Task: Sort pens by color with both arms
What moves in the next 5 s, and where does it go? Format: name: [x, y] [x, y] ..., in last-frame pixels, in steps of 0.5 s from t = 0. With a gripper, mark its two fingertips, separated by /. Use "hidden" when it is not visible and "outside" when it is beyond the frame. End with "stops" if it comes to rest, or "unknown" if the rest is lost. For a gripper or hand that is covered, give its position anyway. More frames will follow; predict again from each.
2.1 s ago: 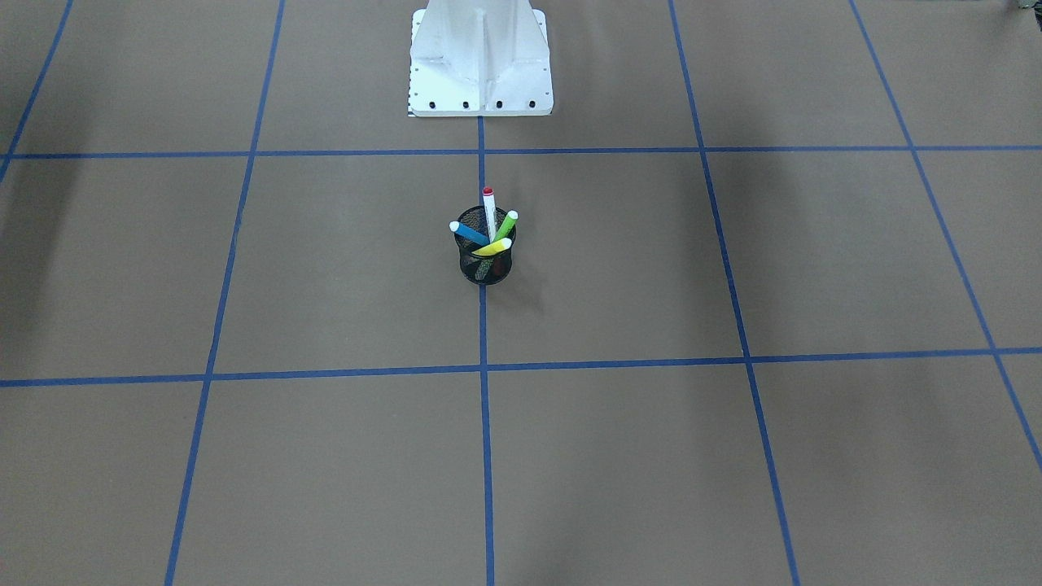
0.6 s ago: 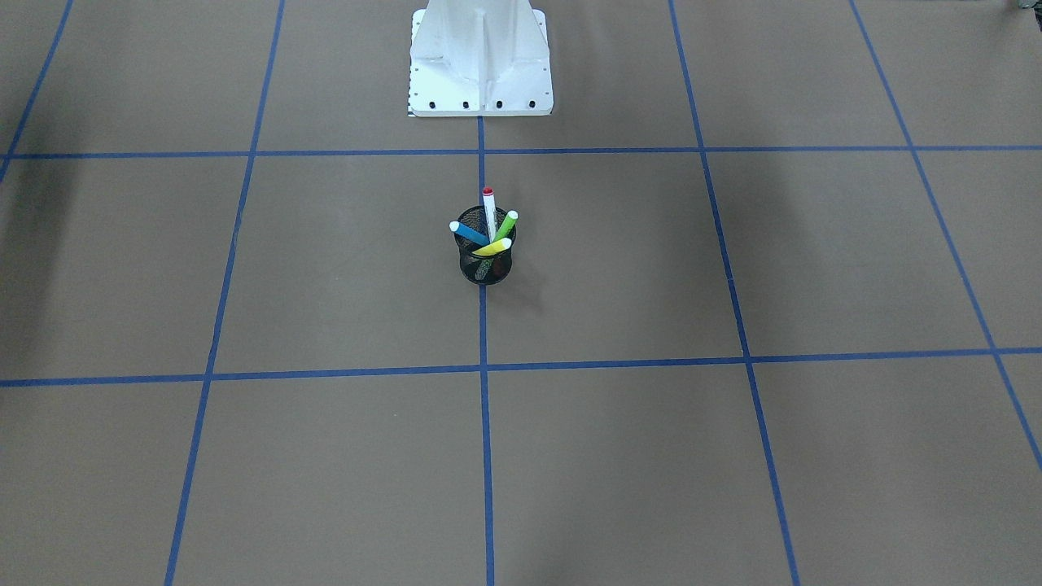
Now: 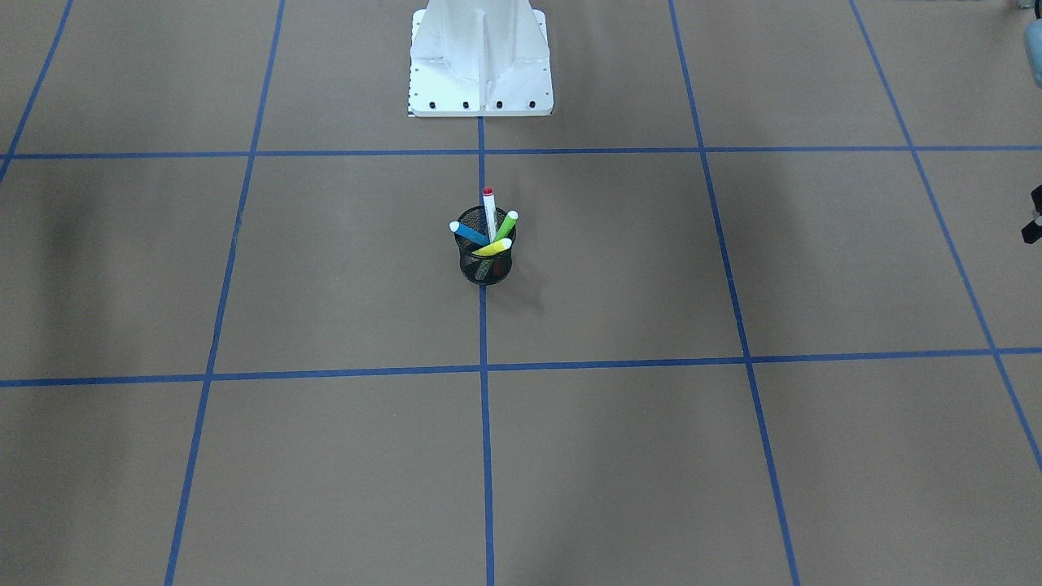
robot's left gripper: outside/[1030, 238] [1039, 276]/[965, 255] [990, 283]/[918, 262] [966, 285]/[896, 264] [956, 286]/[886, 265] stops
robot's right gripper: outside [123, 254]/[59, 273] [280, 226]/[221, 251] [378, 217]/[323, 246] [441, 213]/[393, 241] [470, 223]/[434, 243] [476, 226]/[446, 242] [473, 226]/[450, 238] [464, 229]/[454, 234] [467, 218]/[457, 224] [459, 200]/[449, 206]

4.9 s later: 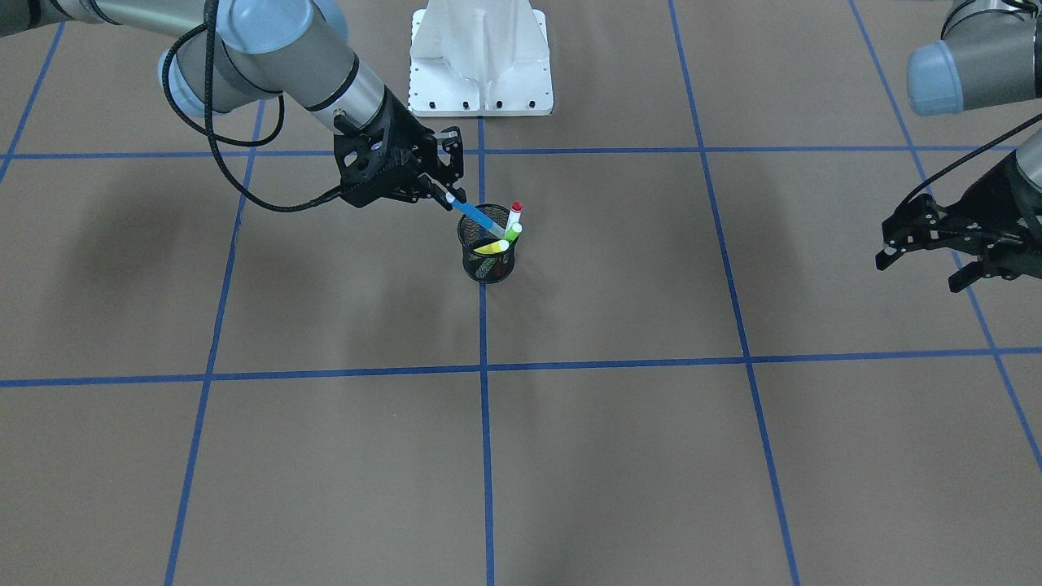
blue pen: [482, 220] [459, 253] [437, 285] [405, 359] [373, 450] [361, 488] [368, 491] [385, 476] stops
robot's left gripper: [949, 286]/[880, 265] [948, 286]/[880, 265] [948, 286]/[879, 265] [946, 286]/[878, 265] [939, 289]/[872, 268] [937, 294]/[870, 272] [934, 295]/[866, 273] [933, 295]/[865, 274] [903, 293]/[836, 276] [762, 275]/[699, 267] [631, 235]/[571, 231]
robot's right gripper: [463, 200]/[453, 206] [443, 187]/[432, 192] [425, 228]/[413, 232] [403, 333]/[389, 334] [376, 425]/[361, 423] [359, 471]/[345, 468] [375, 457]/[361, 455] [403, 452]/[357, 446] [413, 444]/[349, 436] [367, 408]/[300, 402] [296, 376]/[224, 375]

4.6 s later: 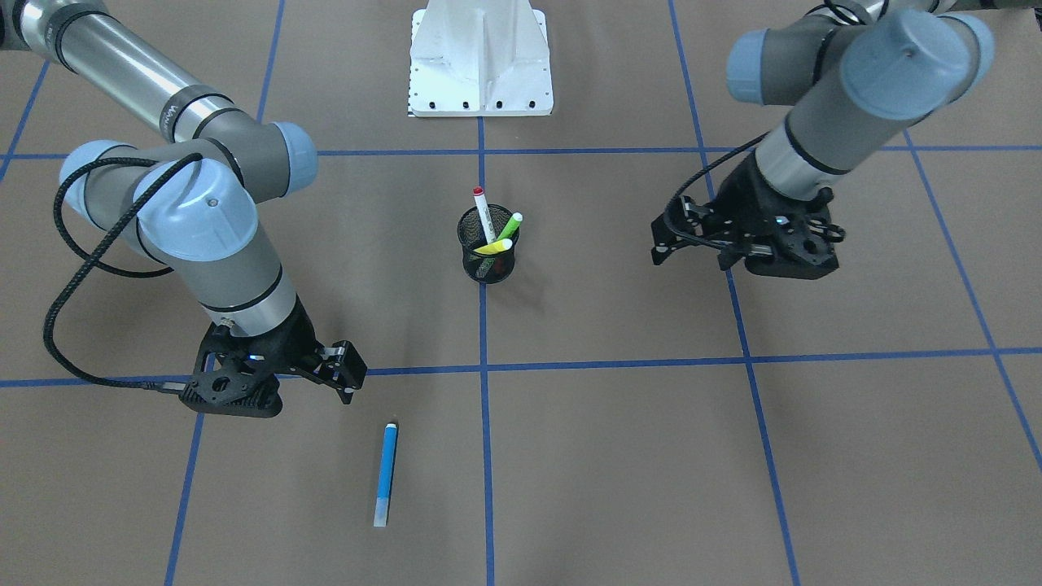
white marker with red cap: [488, 228] [488, 228] [488, 228] [488, 228] [488, 228] [488, 228] [488, 227] [487, 224] [492, 191] [493, 172] [489, 177]
robot's left gripper: [717, 265]/[655, 259] [605, 222]/[546, 221] [550, 187]/[492, 199] [514, 189]/[459, 207] [498, 199]/[465, 208] [492, 200]/[473, 205] [488, 196]/[472, 200] [484, 193]/[474, 196] [490, 155]/[479, 157] [489, 112]/[477, 113] [498, 126]/[486, 126]
robot's right gripper: [348, 398]/[280, 393] [283, 368]/[209, 367] [267, 357]/[193, 357] stops

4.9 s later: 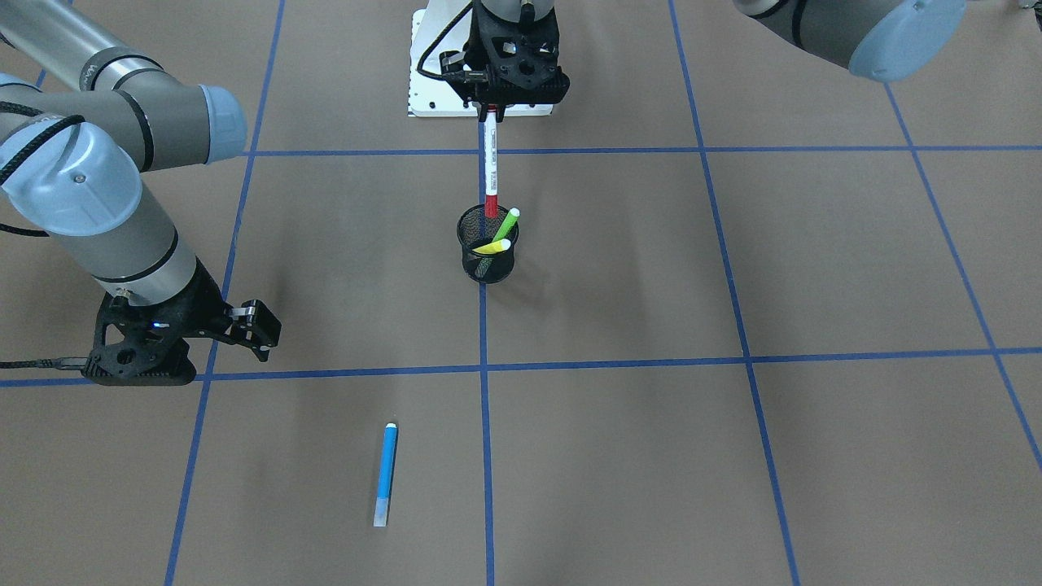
white marker with red cap: [492, 161] [474, 263] [457, 364] [440, 466] [439, 495] [436, 506] [423, 486] [422, 482] stops
robot's left gripper: [495, 119]/[483, 119] [499, 196]/[486, 195] [490, 326]/[477, 325] [453, 417]/[440, 416] [445, 456]/[432, 455] [447, 457]/[435, 456] [433, 438]/[421, 437] [429, 433]/[417, 432] [449, 431]/[395, 426] [438, 425]/[371, 417] [467, 405]/[396, 397]
robot's right gripper: [264, 355]/[190, 356] [262, 355]/[188, 356] [255, 350]/[183, 351] [241, 348]/[170, 349] [236, 344]/[166, 344] [236, 344]/[167, 344] [236, 344]/[167, 344] [237, 344]/[167, 344] [237, 344]/[167, 344] [240, 345]/[170, 346] [246, 344]/[176, 347]

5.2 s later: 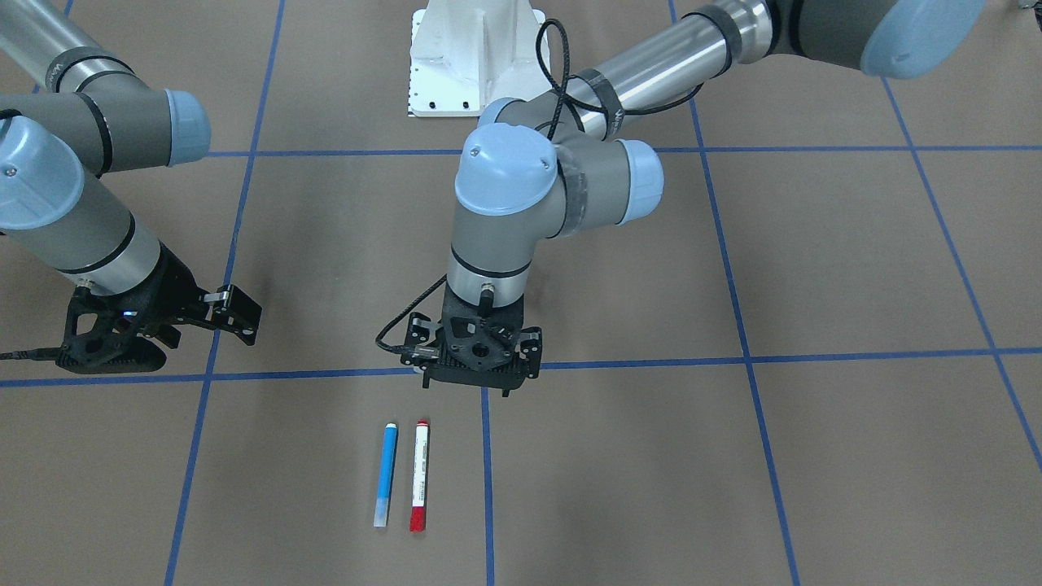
robot's left gripper: [500, 392]/[429, 383] [615, 342]/[545, 328] [719, 315]/[650, 293] [801, 331]/[732, 302] [837, 342]/[769, 312] [850, 347]/[781, 316] stops
robot's right gripper: [252, 339]/[182, 343] [312, 303]/[246, 302] [408, 265]/[344, 256] [479, 210]/[419, 192] [537, 208]/[484, 185] [538, 203]/[495, 188] [527, 216]/[491, 205] [530, 224]/[496, 213] [523, 221]/[495, 211] stops

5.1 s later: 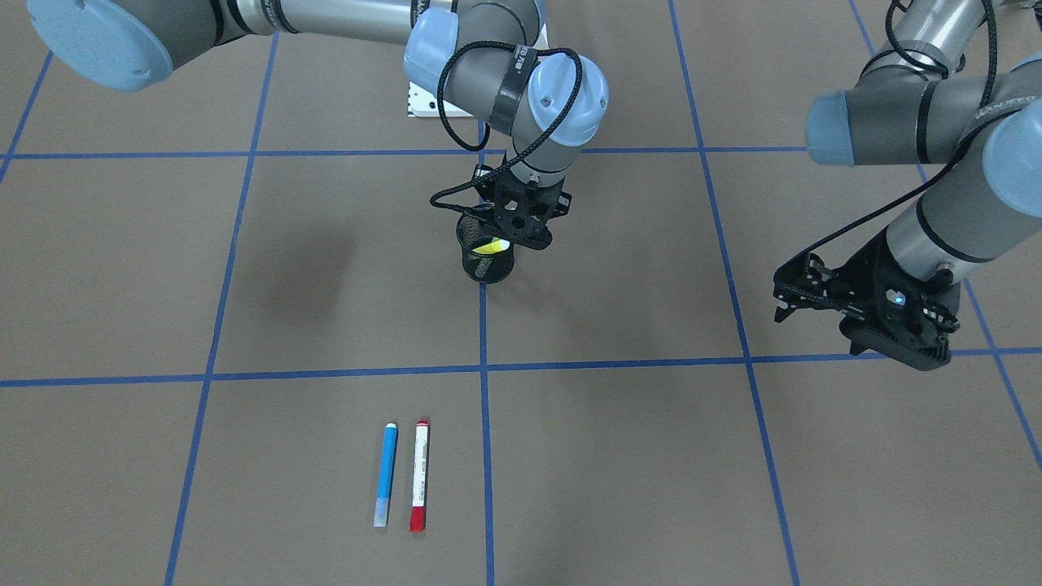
green pen: [497, 243] [498, 243] [494, 226] [487, 199] [494, 256] [502, 321] [493, 384] [475, 446] [463, 468] [465, 464] [468, 461]
yellow pen: [487, 251] [488, 251] [481, 248] [468, 245] [467, 244] [467, 243] hidden hidden hidden hidden [467, 243]
robot's left gripper: [849, 347]/[779, 317] [848, 347]/[779, 317] [848, 347]/[779, 317] [848, 347]/[779, 316] [845, 344]/[776, 314] [841, 341]/[772, 311] [837, 341]/[769, 310] [833, 340]/[764, 310] [830, 341]/[762, 311] [831, 342]/[762, 311] [819, 337]/[749, 314]
robot's right gripper: [519, 217]/[499, 211] [516, 215]/[505, 212] [515, 208]/[504, 205] [507, 166]/[495, 163] [503, 170]/[490, 166] [516, 252]/[502, 249] [516, 356]/[501, 354] [488, 414]/[475, 413] [473, 425]/[460, 425] [482, 422]/[451, 423] [499, 415]/[434, 420]

